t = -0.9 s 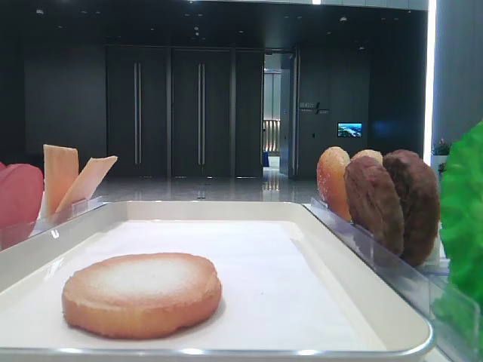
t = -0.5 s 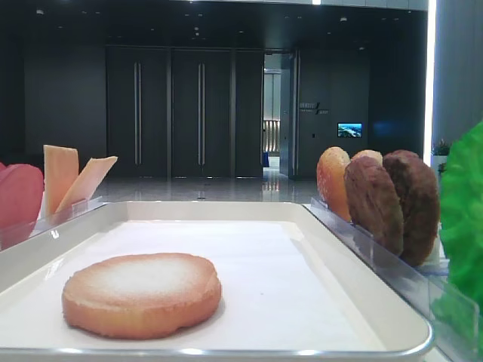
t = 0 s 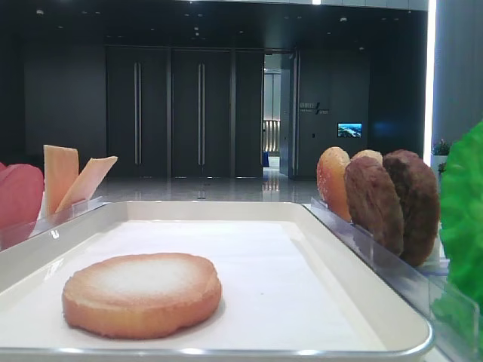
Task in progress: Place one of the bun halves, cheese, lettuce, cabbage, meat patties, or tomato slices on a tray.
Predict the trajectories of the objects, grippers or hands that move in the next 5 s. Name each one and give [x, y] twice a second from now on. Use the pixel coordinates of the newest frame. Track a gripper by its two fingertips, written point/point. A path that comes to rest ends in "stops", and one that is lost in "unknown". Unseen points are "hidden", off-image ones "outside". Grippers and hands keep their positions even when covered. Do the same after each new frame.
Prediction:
green lettuce leaf: [474, 211] [474, 211] [474, 211] [474, 211] [474, 211] [436, 184] [332, 110] [227, 36] [160, 37] [124, 96] [87, 155]
robot's right gripper: outside outside outside outside [468, 58]/outside outside outside outside outside [90, 93]/[94, 98] [122, 100]/[125, 103]

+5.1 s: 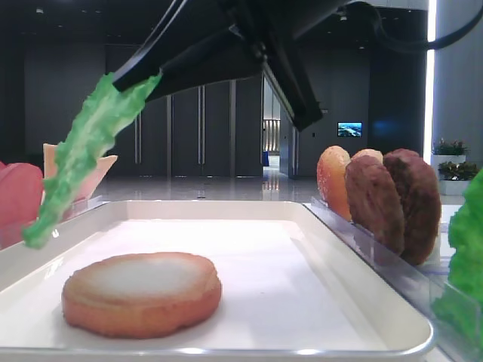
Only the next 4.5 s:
green lettuce leaf: [87, 152] [78, 171] [96, 204] [106, 222] [115, 241] [125, 256] [133, 266] [140, 274] stops
toasted bun half: [142, 295] [142, 295] [142, 295] [143, 295] [143, 295] [145, 295] [149, 294] stops
robot's right gripper: [119, 95]/[122, 99] [105, 115]/[109, 119] [127, 143]/[130, 147] [132, 171]/[135, 174] [148, 182]/[151, 185] [174, 209]/[177, 211] [154, 188]/[218, 230] [306, 55]/[362, 100] outside outside

